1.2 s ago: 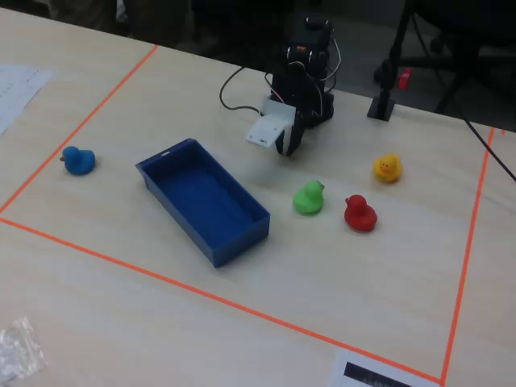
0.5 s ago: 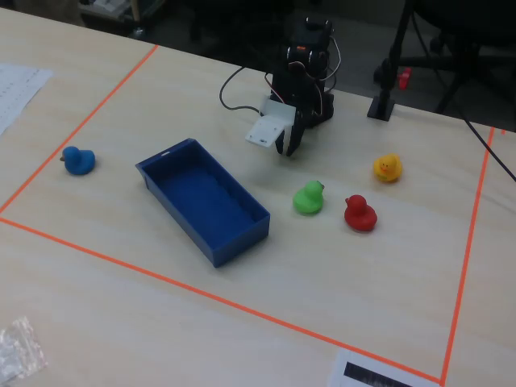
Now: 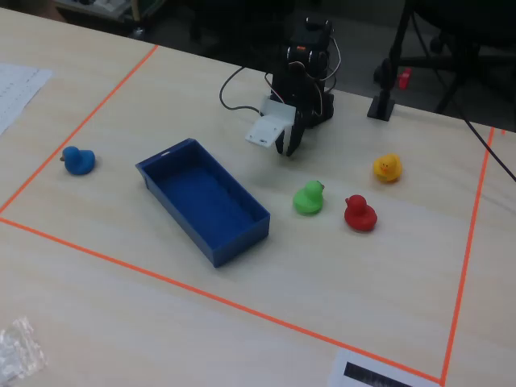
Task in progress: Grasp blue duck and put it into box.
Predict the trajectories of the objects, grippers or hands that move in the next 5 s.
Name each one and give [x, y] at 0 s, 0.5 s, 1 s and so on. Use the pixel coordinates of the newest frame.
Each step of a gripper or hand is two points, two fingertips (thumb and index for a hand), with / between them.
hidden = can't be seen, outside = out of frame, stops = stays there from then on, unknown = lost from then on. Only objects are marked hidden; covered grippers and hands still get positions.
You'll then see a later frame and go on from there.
blue rubber duck: [78, 161] [78, 161] [78, 161] [78, 161] [78, 161] [78, 161] [78, 161] [78, 161] [79, 154] [80, 142] [139, 152]
human hand: outside outside outside outside outside outside [514, 214]/[506, 223] [514, 228]/[497, 225] outside outside outside
gripper: [283, 155]/[285, 156] [219, 126]/[225, 132] [106, 50]/[104, 63] [84, 72]/[82, 89] [67, 96]/[69, 118] [69, 112]/[71, 136] [64, 128]/[67, 153] [66, 147]/[70, 172] [61, 151]/[64, 170] [65, 145]/[64, 148] [115, 135]/[115, 136]

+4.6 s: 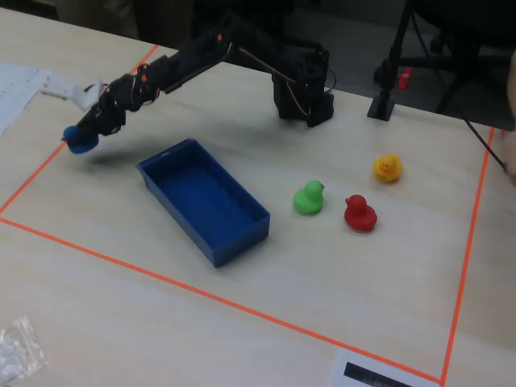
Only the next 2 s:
blue rubber duck: [81, 139] [154, 155] [208, 206] [215, 229] [216, 231]
gripper: [67, 139]/[67, 141] [134, 142]/[134, 144] [212, 191]/[217, 199] [235, 160]/[236, 161] [284, 150]/[284, 150]

